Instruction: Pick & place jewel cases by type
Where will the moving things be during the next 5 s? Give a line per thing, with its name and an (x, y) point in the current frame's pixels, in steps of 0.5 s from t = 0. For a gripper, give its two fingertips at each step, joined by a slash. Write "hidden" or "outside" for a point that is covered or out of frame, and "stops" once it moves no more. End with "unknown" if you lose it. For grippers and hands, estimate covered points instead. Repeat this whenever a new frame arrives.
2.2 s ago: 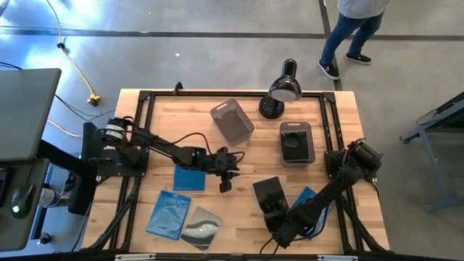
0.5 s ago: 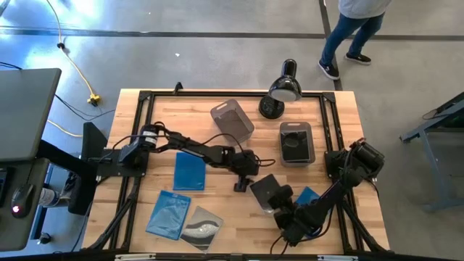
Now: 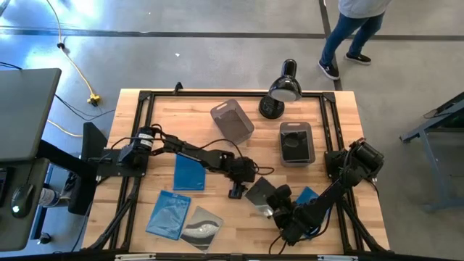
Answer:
black jewel case: (265, 196) (260, 200) (258, 202) (258, 204) (258, 200) (257, 199) (257, 199) (257, 201) (261, 203) (264, 204) (267, 204)
robot's left gripper: (247, 186)/(244, 195) (240, 193)/(238, 202) (239, 193)/(236, 202) (240, 192)/(237, 201) (241, 192)/(238, 201) (243, 192)/(240, 201) (244, 193)/(240, 202) (251, 195)/(248, 205) (251, 195)/(247, 204) (242, 192)/(239, 202) (215, 163)/(211, 173)
robot's right gripper: (277, 204)/(275, 199) (275, 204)/(272, 196) (273, 204)/(269, 197) (271, 207)/(267, 200) (272, 198)/(268, 192) (270, 196)/(266, 191) (266, 192)/(262, 187) (262, 197)/(257, 191) (265, 206)/(261, 202) (265, 208)/(264, 207) (266, 207)/(265, 206)

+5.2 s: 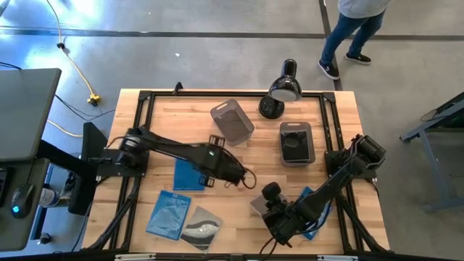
black jewel case: (268, 204) (265, 195) (261, 166) (285, 152) (299, 149) (299, 148) stops
robot's left gripper: (215, 152)/(212, 162) (202, 125)/(204, 137) (198, 122)/(201, 134) (199, 122)/(201, 134) (199, 121)/(201, 133) (199, 121)/(201, 133) (199, 121)/(201, 133) (199, 129)/(200, 141) (185, 185)/(182, 196) (198, 227)/(195, 233) (198, 228)/(196, 234)
robot's right gripper: (267, 206)/(266, 205) (264, 196)/(264, 194) (260, 170)/(260, 170) (284, 153)/(284, 152) (302, 154)/(301, 153) (303, 157)/(302, 151) (315, 175)/(314, 167) (280, 181)/(280, 173) (243, 206)/(240, 198) (239, 199)/(237, 191) (238, 199)/(236, 191)

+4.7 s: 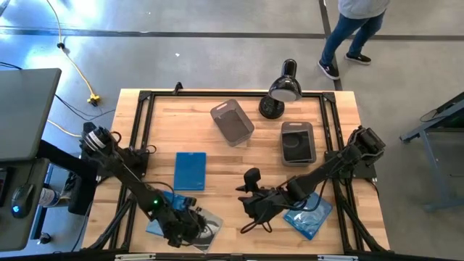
gray patterned jewel case: (202, 229) (202, 230) (214, 216) (227, 201) (235, 191) (235, 190) (235, 185) (235, 185) (235, 186) (238, 189) (240, 189)
robot's left gripper: (199, 225)/(197, 231) (199, 228)/(196, 236) (210, 212)/(206, 221) (228, 188)/(225, 196) (220, 193)/(216, 202) (223, 187)/(220, 195) (225, 181)/(222, 189) (218, 185)/(216, 194) (220, 178)/(217, 186) (226, 175)/(223, 183) (228, 177)/(225, 184)
robot's right gripper: (239, 199)/(237, 191) (237, 200)/(236, 191) (237, 201)/(235, 192) (242, 206)/(239, 197) (258, 193)/(253, 187) (257, 192)/(252, 188) (253, 191)/(248, 188) (253, 192)/(248, 188) (252, 191)/(247, 188) (250, 203)/(244, 200) (248, 200)/(243, 196)

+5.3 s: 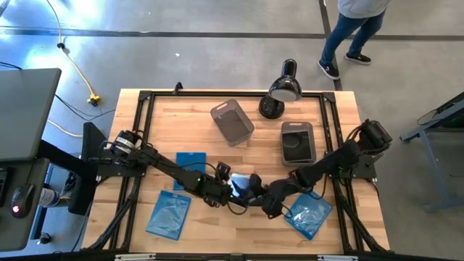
gray patterned jewel case: (242, 189) (244, 191) (246, 193) (248, 195) (250, 195) (250, 194) (249, 196) (248, 201) stops
robot's left gripper: (229, 180)/(226, 188) (239, 194)/(235, 202) (239, 196)/(235, 204) (239, 193)/(236, 201) (232, 197)/(229, 205) (236, 194)/(233, 202) (234, 189)/(232, 197) (231, 189)/(228, 198) (231, 190)/(228, 199) stops
robot's right gripper: (247, 202)/(242, 197) (248, 206)/(243, 200) (252, 200)/(247, 195) (246, 201)/(242, 195) (267, 184)/(261, 180) (266, 191)/(259, 189) (262, 199)/(256, 197) (262, 215)/(256, 211) (260, 215)/(254, 211) (271, 215)/(264, 212) (268, 212)/(261, 209)

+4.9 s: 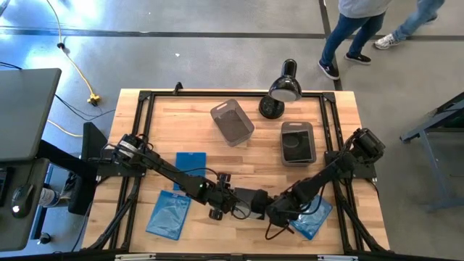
gray patterned jewel case: (249, 203) (248, 203) (248, 204) (247, 204) (247, 206) (247, 208) (249, 210) (252, 212) (253, 212) (252, 208) (251, 205)
robot's left gripper: (229, 193)/(227, 202) (230, 194)/(228, 202) (231, 193)/(229, 202) (230, 193)/(228, 202) (232, 196)/(229, 204) (234, 196)/(231, 207) (235, 196)/(231, 208) (246, 204)/(241, 215) (242, 199)/(238, 210) (241, 198)/(237, 210) (231, 187)/(227, 198)
robot's right gripper: (269, 212)/(262, 209) (263, 210)/(256, 207) (260, 212)/(253, 210) (260, 211)/(254, 208) (259, 212)/(253, 209) (260, 214)/(253, 211) (259, 215)/(253, 211) (258, 211)/(252, 207) (259, 213)/(254, 210) (258, 212)/(256, 210) (256, 205)/(255, 205)

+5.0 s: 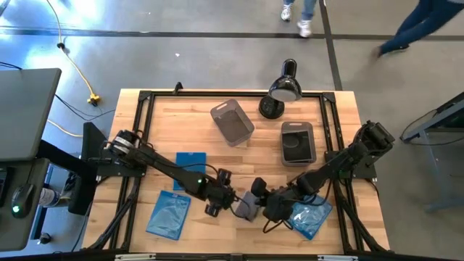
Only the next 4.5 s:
black jewel case: (297, 146) (297, 146) (297, 146) (297, 146) (297, 146) (299, 146) (299, 146) (310, 149) (310, 149) hidden
gray patterned jewel case: (251, 205) (263, 169) (277, 142) (297, 148) (294, 141) (296, 141) (298, 145) (297, 152) (286, 154) (289, 157)
gray plastic bin: (298, 144) (298, 144) (298, 144) (298, 144) (299, 144) (300, 144) (301, 144) (312, 148) stops
robot's left gripper: (231, 187)/(227, 198) (225, 170)/(221, 182) (224, 164)/(222, 175) (226, 164)/(224, 176) (226, 166)/(224, 178) (226, 167)/(224, 179) (225, 168)/(224, 181) (226, 171)/(225, 183) (230, 173)/(229, 185) (234, 171)/(233, 184)
robot's right gripper: (256, 205)/(255, 205) (254, 179)/(253, 178) (285, 141)/(286, 139) (299, 143)/(299, 142) (297, 144)/(296, 143) (298, 144)/(298, 143) (300, 147)/(300, 146) (305, 154)/(305, 153) (292, 155)/(292, 154) (293, 159)/(293, 158)

